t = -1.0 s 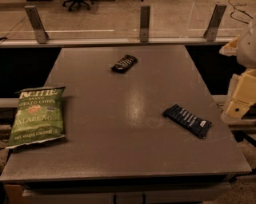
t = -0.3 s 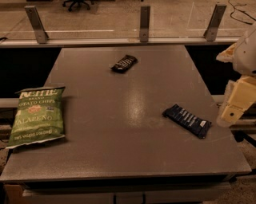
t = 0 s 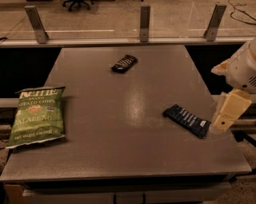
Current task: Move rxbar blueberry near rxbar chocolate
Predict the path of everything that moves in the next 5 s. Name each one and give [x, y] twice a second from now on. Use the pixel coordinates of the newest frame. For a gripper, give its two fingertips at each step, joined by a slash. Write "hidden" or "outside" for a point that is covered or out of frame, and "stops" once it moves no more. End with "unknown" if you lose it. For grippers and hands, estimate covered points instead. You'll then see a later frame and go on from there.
dark blue blueberry RXBAR: [187, 121] [187, 121] [187, 121] [187, 120] [186, 116] [186, 115] [189, 106] [196, 82] [192, 79] [175, 71] [157, 62]
robot gripper: [213, 131]/[212, 71] [202, 137]/[205, 84] [195, 139]/[201, 90] [189, 133]/[194, 101] [187, 124]/[189, 108] [187, 122]/[190, 107] [191, 113]/[194, 99] [200, 88]/[202, 75] [196, 86]/[199, 73] [178, 76]/[181, 65] [159, 66]/[163, 57]

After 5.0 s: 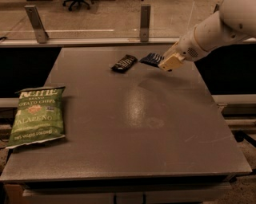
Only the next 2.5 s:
dark blue blueberry RXBAR: [157, 62] [150, 64] [146, 68] [144, 71] stops
robot gripper: [159, 66]/[163, 57] [151, 68]/[155, 59] [147, 71]/[151, 62] [144, 75]/[149, 64] [141, 79]/[153, 58] [140, 82]/[157, 53]

